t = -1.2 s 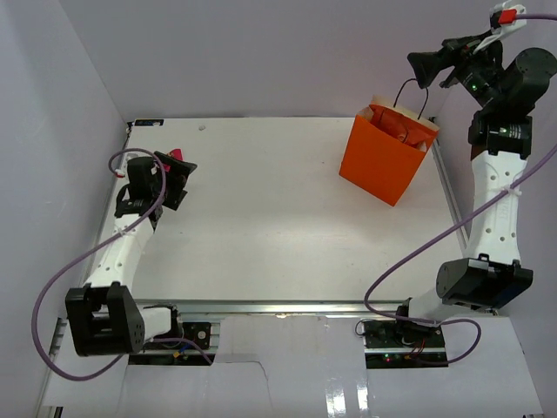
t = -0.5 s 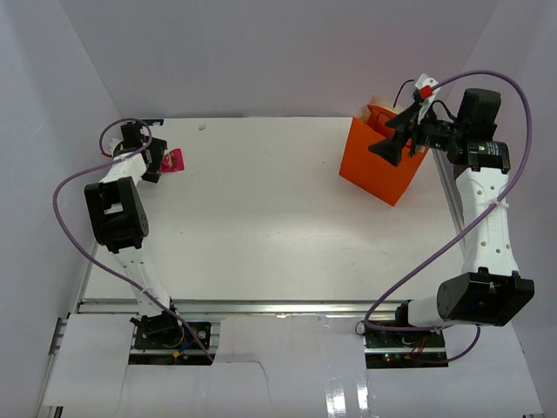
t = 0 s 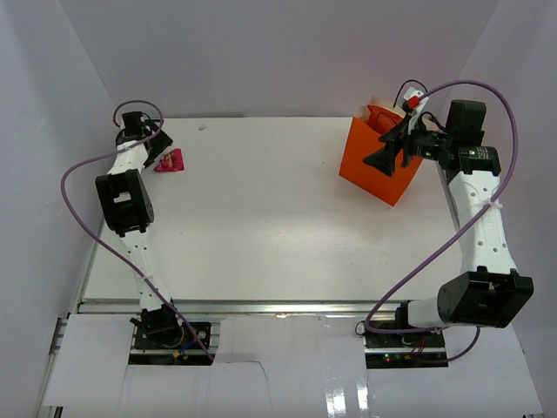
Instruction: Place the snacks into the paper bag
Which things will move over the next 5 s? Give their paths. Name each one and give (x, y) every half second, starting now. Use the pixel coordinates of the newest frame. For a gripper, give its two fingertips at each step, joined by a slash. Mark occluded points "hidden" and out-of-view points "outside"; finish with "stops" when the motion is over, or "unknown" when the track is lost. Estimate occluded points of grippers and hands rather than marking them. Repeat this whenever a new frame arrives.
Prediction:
pink snack packet: (171, 161) (169, 167) (168, 176) (169, 182) (171, 182) (173, 181) (229, 188) (263, 202) (273, 211) (301, 164) (404, 83)
robot's left gripper: (153, 160)/(169, 145) (159, 161)/(171, 156) (158, 171)/(176, 161) (156, 181)/(176, 168) (158, 195)/(177, 183) (168, 188)/(170, 186) (212, 190)/(213, 189) (259, 212)/(261, 211) (267, 220)/(268, 220) (256, 208)/(271, 207) (240, 203)/(259, 205)
robot's right gripper: (363, 159)/(378, 139) (358, 163)/(372, 144) (355, 165)/(368, 144) (354, 167)/(367, 145) (354, 170)/(366, 148) (348, 174)/(358, 149) (307, 204)/(311, 181) (269, 208)/(285, 203) (271, 207)/(271, 207) (292, 171)/(292, 171) (413, 65)/(413, 65)

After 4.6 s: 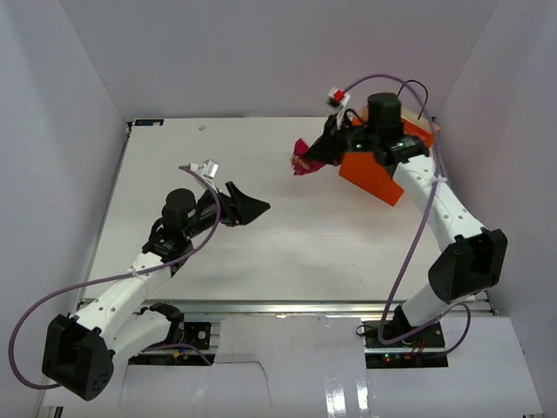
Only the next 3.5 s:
pink snack packet: (305, 158) (417, 73) (405, 106) (402, 106) (408, 108) hidden hidden hidden
robot's left gripper: (254, 204)/(269, 204) (240, 204)/(259, 207) (236, 212)/(255, 215) (232, 216)/(251, 218) (232, 217)/(251, 219) (232, 218)/(251, 220) (228, 216)/(249, 217) (214, 200)/(238, 199)
robot's right gripper: (303, 155)/(303, 155) (418, 69)/(419, 69) (401, 106)/(402, 106) (397, 105)/(398, 105) (408, 106)/(408, 106) (402, 122)/(407, 118) (404, 116)/(433, 101) (406, 170)/(437, 169)

